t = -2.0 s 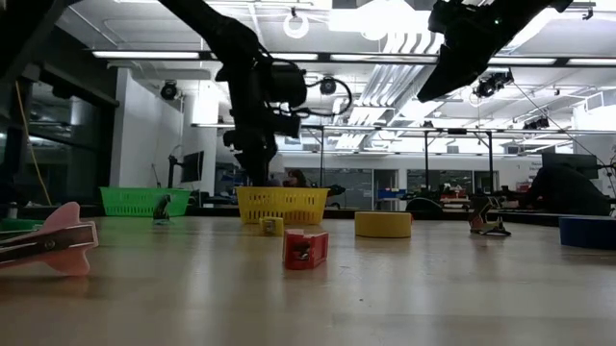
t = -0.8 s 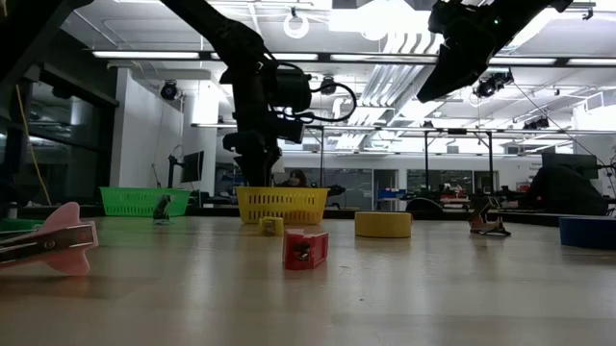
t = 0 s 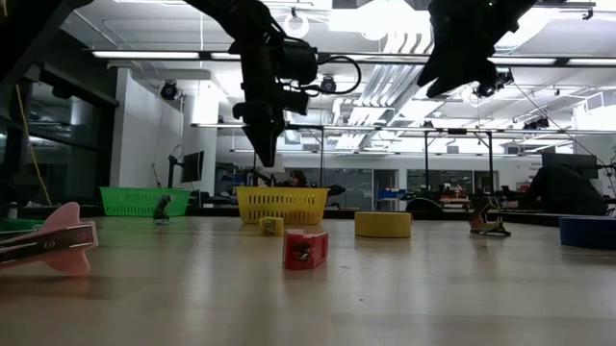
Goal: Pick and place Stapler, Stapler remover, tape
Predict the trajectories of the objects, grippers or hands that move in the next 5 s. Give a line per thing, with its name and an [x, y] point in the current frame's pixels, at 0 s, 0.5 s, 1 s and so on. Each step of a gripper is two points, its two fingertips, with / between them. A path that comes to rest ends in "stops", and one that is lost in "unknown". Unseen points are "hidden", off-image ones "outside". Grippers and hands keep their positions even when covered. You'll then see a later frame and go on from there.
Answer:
blue tape roll: [591, 233] [591, 233] [591, 233] [591, 233] [591, 233] [591, 233] [512, 196] [433, 160] [360, 144] [316, 161] [300, 181]
robot's left gripper: [271, 166]/[268, 166] [271, 165]/[268, 166] [272, 165]/[269, 165] [274, 165]/[272, 165] [275, 165]/[273, 165] [276, 165]/[274, 165] [269, 166]/[266, 166] [243, 153]/[243, 152] [231, 140]/[232, 138] stops
robot's right gripper: [418, 87]/[426, 97] [435, 108]/[452, 120] [494, 139]/[519, 144] [529, 182]/[560, 185] [565, 217]/[600, 219] [567, 237]/[590, 239] [555, 216]/[559, 217] [421, 146]/[424, 148] [338, 132]/[340, 134] [299, 155]/[301, 157] [293, 179]/[294, 180]

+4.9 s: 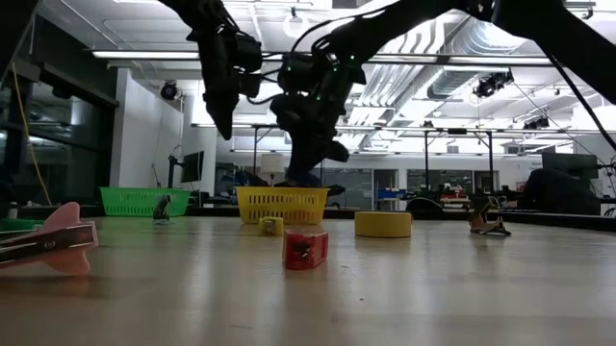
blue tape roll: [302, 179] [293, 188] stops
robot's right gripper: [293, 175]/[294, 177] [293, 184]/[294, 185] [293, 185]/[295, 186] [293, 186]/[299, 189] [296, 186]/[303, 190] [286, 184]/[291, 187] [296, 182]/[297, 183] [303, 184]/[307, 187] [314, 173]/[322, 179] [341, 168]/[348, 172] [361, 181]/[367, 184]

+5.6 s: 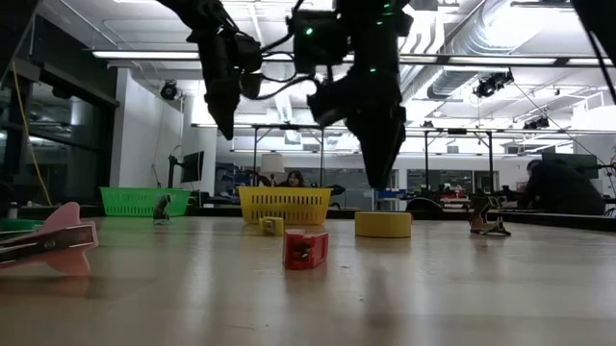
yellow tape roll: [383, 225] [383, 225] [382, 225] [379, 219] [328, 167] [307, 158] [297, 162] [286, 167] [287, 173] [288, 178] [290, 184]
robot's left gripper: [229, 140]/[230, 139] [232, 140]/[234, 138] [233, 140]/[234, 138] [235, 139]/[236, 138] [235, 139]/[236, 138] [234, 139]/[236, 138] [234, 139]/[236, 138] [230, 140]/[232, 139] [225, 141]/[227, 141] [209, 137]/[212, 139] [209, 137]/[212, 139]
robot's right gripper: [378, 185]/[381, 187] [394, 216]/[394, 215] [379, 224]/[380, 222] [377, 224]/[377, 224] [324, 165]/[325, 166] [298, 139]/[300, 139] [293, 162]/[295, 163] [294, 173]/[296, 173] [296, 175]/[298, 176] [295, 187]/[297, 187] [294, 186]/[305, 188]

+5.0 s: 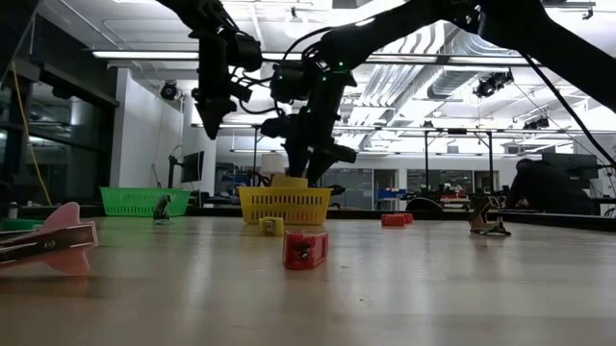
small red stapler: [393, 220] [393, 220] [393, 220] [393, 220] [393, 220] [392, 215] [376, 175] [351, 106] [345, 94] [336, 89] [333, 88]
robot's left gripper: [209, 137]/[212, 139] [211, 138]/[214, 140] [210, 139]/[212, 141] [210, 140]/[213, 141] [212, 140]/[215, 141] [214, 140]/[217, 141] [226, 140]/[229, 140] [276, 117]/[279, 110] [311, 96]/[314, 88] [323, 89]/[328, 83] [325, 86]/[330, 79]
robot's right gripper: [294, 186]/[305, 188] [331, 150]/[341, 153] [392, 177]/[390, 178] [410, 210]/[402, 210] [407, 226]/[399, 224] [410, 229]/[407, 229] [371, 170]/[370, 171] [354, 110]/[355, 109] [345, 101]/[346, 100] [340, 96]/[341, 95] [334, 90]/[336, 89]

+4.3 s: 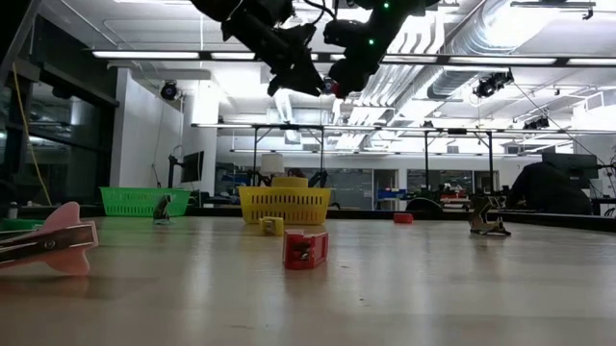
small red stapler: [338, 89] [334, 88] [331, 87] [328, 86] [326, 86] [325, 86] [304, 103] [282, 120] [249, 135] [198, 149] [177, 175]
robot's left gripper: [320, 93]/[324, 87] [325, 86]/[330, 79] [325, 86]/[330, 79] [327, 84]/[330, 80] [329, 82]/[332, 78] [329, 82]/[332, 78] [330, 81]/[333, 77] [306, 105]/[309, 102] [233, 139]/[237, 139] [195, 144]/[199, 144] [173, 173]/[177, 174]
robot's right gripper: [340, 96]/[341, 95] [336, 93]/[338, 92] [332, 90]/[333, 88] [330, 89]/[332, 87] [329, 88]/[330, 87] [329, 89]/[330, 87] [325, 92]/[333, 84] [343, 100]/[352, 93] [370, 106]/[380, 100] [371, 109]/[383, 106] [371, 109]/[383, 106]

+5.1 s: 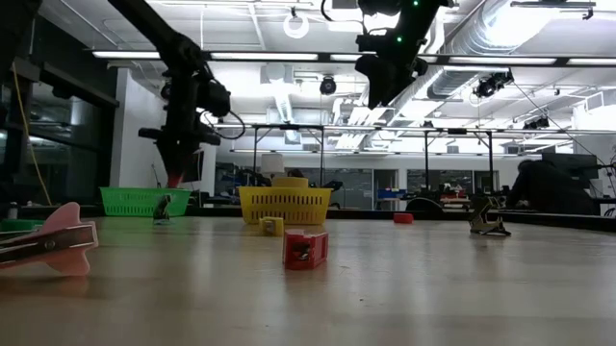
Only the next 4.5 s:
robot's left gripper: [171, 178]/[175, 178] [164, 182]/[175, 184] [174, 177]/[185, 178] [194, 170]/[204, 168] stops
robot's right gripper: [371, 109]/[383, 106] [370, 109]/[382, 107] [384, 129]/[400, 127] [394, 157]/[411, 152] [401, 199]/[421, 196] [397, 212]/[415, 211] [399, 218]/[412, 217] [397, 224]/[410, 223] [404, 225]/[410, 225] [405, 226]/[409, 225]

